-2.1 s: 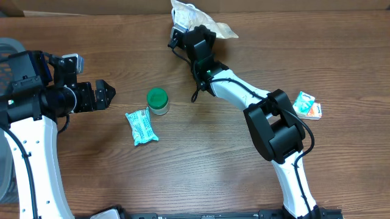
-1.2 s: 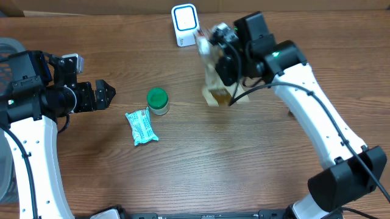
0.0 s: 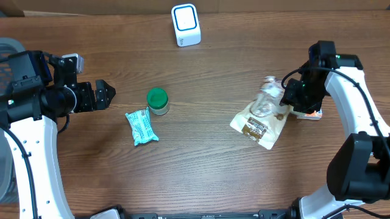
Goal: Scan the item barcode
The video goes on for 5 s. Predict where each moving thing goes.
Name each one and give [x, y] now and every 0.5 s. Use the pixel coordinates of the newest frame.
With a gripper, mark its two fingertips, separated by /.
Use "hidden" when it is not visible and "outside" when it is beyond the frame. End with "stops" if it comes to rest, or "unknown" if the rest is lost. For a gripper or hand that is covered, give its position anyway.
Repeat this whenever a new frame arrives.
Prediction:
jar with green lid: [158, 101] [158, 101] [158, 101] [158, 101] [158, 101] [163, 108] [171, 119] [177, 125] [180, 122] [184, 118] [185, 117]
small teal tissue pack: [301, 104] [291, 104] stops
robot's right gripper: [281, 104]/[293, 109] [221, 86]/[245, 84] [152, 104]/[177, 93] [147, 102]/[171, 89] [145, 106]/[167, 91] [157, 111]/[169, 98] [173, 135]/[179, 116] [177, 129]/[179, 108] [173, 118]/[182, 97] [175, 103]/[201, 95] [175, 120]/[196, 104]

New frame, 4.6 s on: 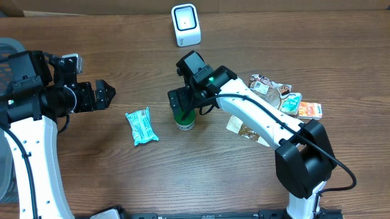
jar with green lid: [185, 117] [185, 117] [185, 117] [185, 117] [186, 118] [181, 100] [194, 63] [205, 48] hidden hidden [193, 1]
robot's right gripper: [173, 106]/[199, 99] [176, 122]/[195, 103] [178, 125]/[193, 104] [178, 125]/[193, 106] [180, 121]/[191, 108] [172, 106]/[186, 96] [201, 51]/[205, 53] [210, 43]/[210, 47] [181, 68]/[192, 63] [178, 25]/[193, 11] [184, 3]/outside

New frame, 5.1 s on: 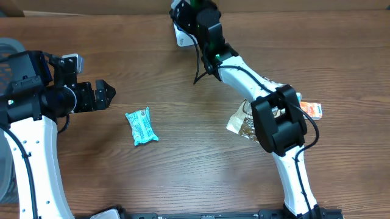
beige and brown snack pouch: [258, 111] [258, 111] [258, 111] [258, 111] [258, 111] [275, 114] [291, 112] stops
jar with green lid: [193, 1] [189, 6] hidden hidden [212, 106] [252, 100] [267, 99] stops
small teal tissue pack: [291, 104] [291, 104] [291, 104] [291, 104] [291, 104] hidden hidden hidden [319, 104] stops
small orange tissue pack: [310, 111] [310, 111] [310, 111] [310, 111] [310, 111] hidden hidden hidden [333, 117] stops
robot's right gripper: [185, 6]/outside [187, 19]/[196, 4] [185, 25]/[195, 11] [180, 59]/[194, 46] [208, 108]/[221, 99] [247, 101]/[264, 96] [257, 106]/[285, 100] [231, 75]/[258, 76] [169, 106]/[187, 103] [159, 135]/[175, 135] [157, 130]/[172, 131]

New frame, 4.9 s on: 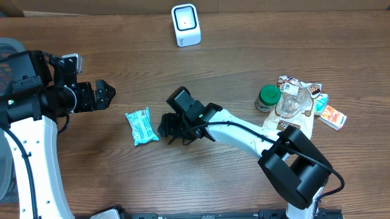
teal wipes packet: [141, 127] [141, 127] [141, 127] [140, 127] [169, 122] [177, 119] [177, 119] [168, 117] [185, 102] [210, 96] [210, 92]
robot's right gripper: [160, 131]/[175, 133] [149, 134]/[165, 135] [146, 137]/[160, 138] [152, 138]/[157, 138] [187, 127]/[187, 127] [197, 112]/[215, 112] [180, 122]/[192, 127] [179, 121]/[182, 122] [196, 101]/[196, 102] [223, 98]/[223, 97] [223, 94]/[224, 94]

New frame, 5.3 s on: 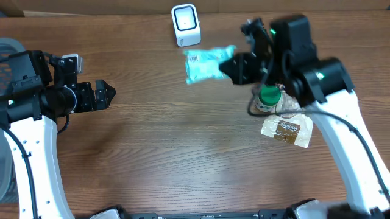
teal wipes packet: [209, 64] hidden hidden [189, 11] [195, 8] [252, 45] [300, 93] [315, 121] [321, 130] stops
robot's right gripper: [221, 64]/[222, 63] outside [205, 11]/[205, 11] [199, 13]/[199, 12] [207, 11]/[208, 11] [277, 62]/[278, 62] [321, 97]/[322, 98] [308, 100]/[322, 114] [275, 119]/[306, 123] [279, 123]/[311, 126] [278, 109]/[310, 112]

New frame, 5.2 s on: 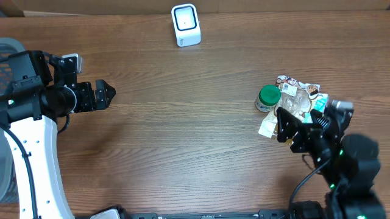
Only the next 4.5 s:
robot's left gripper: [79, 97]/[110, 92] [78, 97]/[110, 92] [78, 97]/[110, 92] [78, 97]/[110, 92] [79, 96]/[111, 92] [78, 107]/[122, 115] [91, 113]/[135, 127] [105, 117]/[143, 128] [106, 124]/[140, 130] [105, 126]/[138, 130]
robot's right gripper: [279, 110]/[310, 111] [277, 120]/[306, 121] [282, 121]/[311, 122] stops

